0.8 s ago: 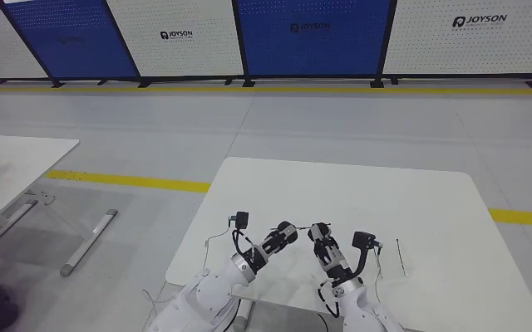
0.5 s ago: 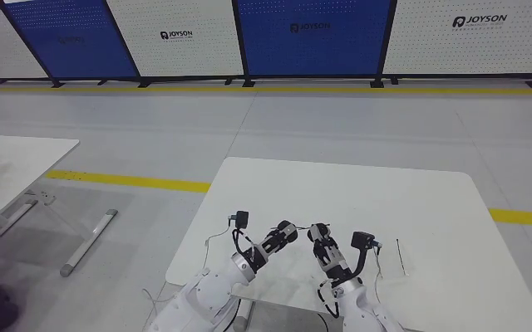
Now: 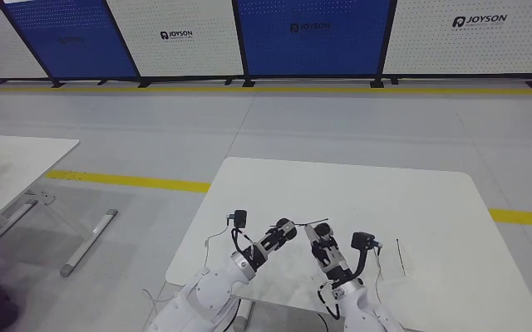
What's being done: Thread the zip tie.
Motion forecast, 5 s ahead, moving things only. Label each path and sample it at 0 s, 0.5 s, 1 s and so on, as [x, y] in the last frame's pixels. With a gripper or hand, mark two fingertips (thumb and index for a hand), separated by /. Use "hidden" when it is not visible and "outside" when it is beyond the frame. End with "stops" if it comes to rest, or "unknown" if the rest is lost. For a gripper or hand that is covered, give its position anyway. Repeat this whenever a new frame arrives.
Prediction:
robot's right gripper: [304, 225]/[316, 226] [303, 235]/[328, 236] [310, 232]/[347, 229] [307, 230]/[344, 220] [304, 228]/[341, 221] [296, 227]/[325, 221] [296, 227]/[318, 221] [295, 225]/[315, 220] [300, 222]/[308, 220] [303, 221]/[304, 221] [303, 223]/[303, 223]

